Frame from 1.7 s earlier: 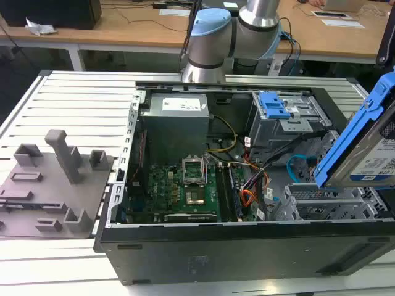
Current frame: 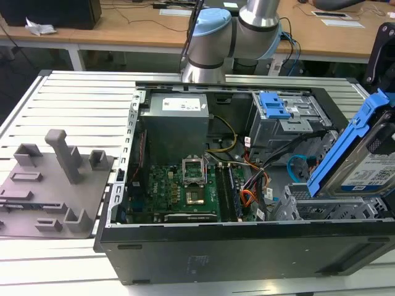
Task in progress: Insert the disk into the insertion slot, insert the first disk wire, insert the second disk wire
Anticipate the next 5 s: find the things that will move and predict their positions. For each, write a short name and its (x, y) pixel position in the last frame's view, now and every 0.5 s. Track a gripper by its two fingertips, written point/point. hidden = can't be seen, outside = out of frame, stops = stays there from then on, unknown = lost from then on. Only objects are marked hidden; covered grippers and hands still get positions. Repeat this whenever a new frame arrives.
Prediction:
hard disk in blue caddy: (381, 147) (379, 150) (377, 152) (376, 155) (373, 153) (371, 150) (367, 145) (365, 142) (364, 143) (363, 145) (362, 147)
black two-finger gripper: (376, 152)/(371, 139) (374, 155)/(369, 141) (372, 158)/(367, 144) (370, 160)/(365, 147) (367, 158)/(362, 144) (364, 155)/(359, 141) (360, 149)/(355, 136) (357, 146)/(352, 133) (356, 147)/(351, 134) (355, 149)/(350, 136) (353, 150)/(349, 137)

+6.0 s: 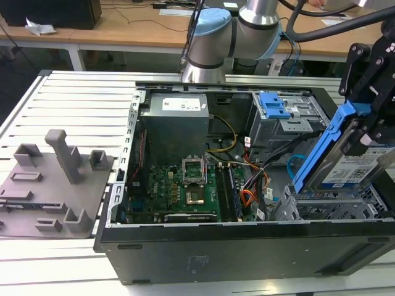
hard disk in blue caddy: (359, 150) (356, 153) (354, 156) (352, 159) (350, 162) (347, 165) (343, 170) (340, 174) (333, 183) (326, 194) (318, 204)
black two-finger gripper: (351, 154)/(346, 141) (349, 156)/(344, 143) (346, 159)/(342, 146) (344, 162)/(339, 149) (342, 165)/(337, 152) (339, 169)/(334, 156) (335, 173)/(331, 160) (332, 178)/(327, 164) (329, 177)/(326, 166) (327, 175)/(324, 167) (326, 174)/(323, 168)

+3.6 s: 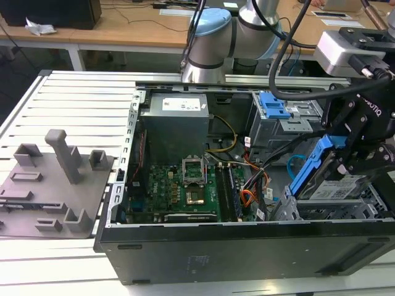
hard disk in blue caddy: (339, 175) (332, 185) (324, 196) (317, 206) (312, 213) stops
black two-finger gripper: (331, 179)/(327, 165) (329, 177)/(325, 166) (327, 175)/(324, 167) (325, 173)/(323, 168) (327, 172)/(325, 169) (331, 173)/(329, 170) (332, 176)/(330, 173) (328, 183)/(326, 180) (325, 188)/(323, 185) (323, 191)/(321, 188) (322, 193)/(320, 190)

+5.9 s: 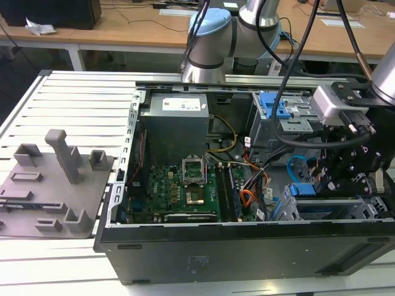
black two-finger gripper: (322, 194)/(320, 191) (322, 194)/(320, 191) (322, 194)/(320, 191) (324, 197)/(320, 187) (329, 195)/(323, 180) (338, 186)/(331, 169) (339, 184)/(333, 166) (347, 182)/(338, 166) (353, 179)/(344, 162) (358, 173)/(349, 158) (354, 168)/(346, 151)

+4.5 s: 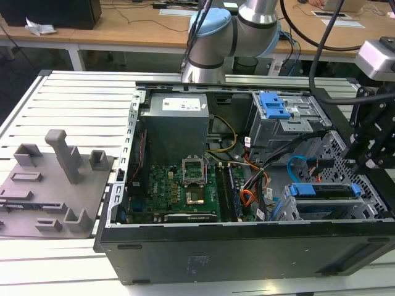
black two-finger gripper: (358, 173)/(349, 158) (354, 168)/(346, 151) (352, 166)/(344, 149) (351, 166)/(344, 150) (344, 167)/(338, 154) (337, 168)/(331, 158) (330, 169)/(325, 162) (326, 171)/(322, 165) (328, 173)/(324, 169) (329, 176)/(326, 172) (331, 179)/(329, 175)

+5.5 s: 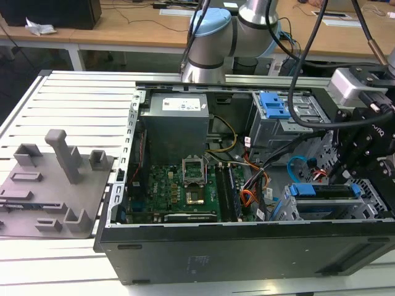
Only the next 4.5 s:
black two-finger gripper: (335, 184)/(333, 180) (336, 186)/(334, 182) (337, 188)/(335, 184) (338, 189)/(336, 185) (341, 185)/(338, 180) (345, 182)/(341, 175) (349, 178)/(344, 170) (352, 176)/(346, 166) (351, 174)/(346, 167) (349, 173)/(347, 170)

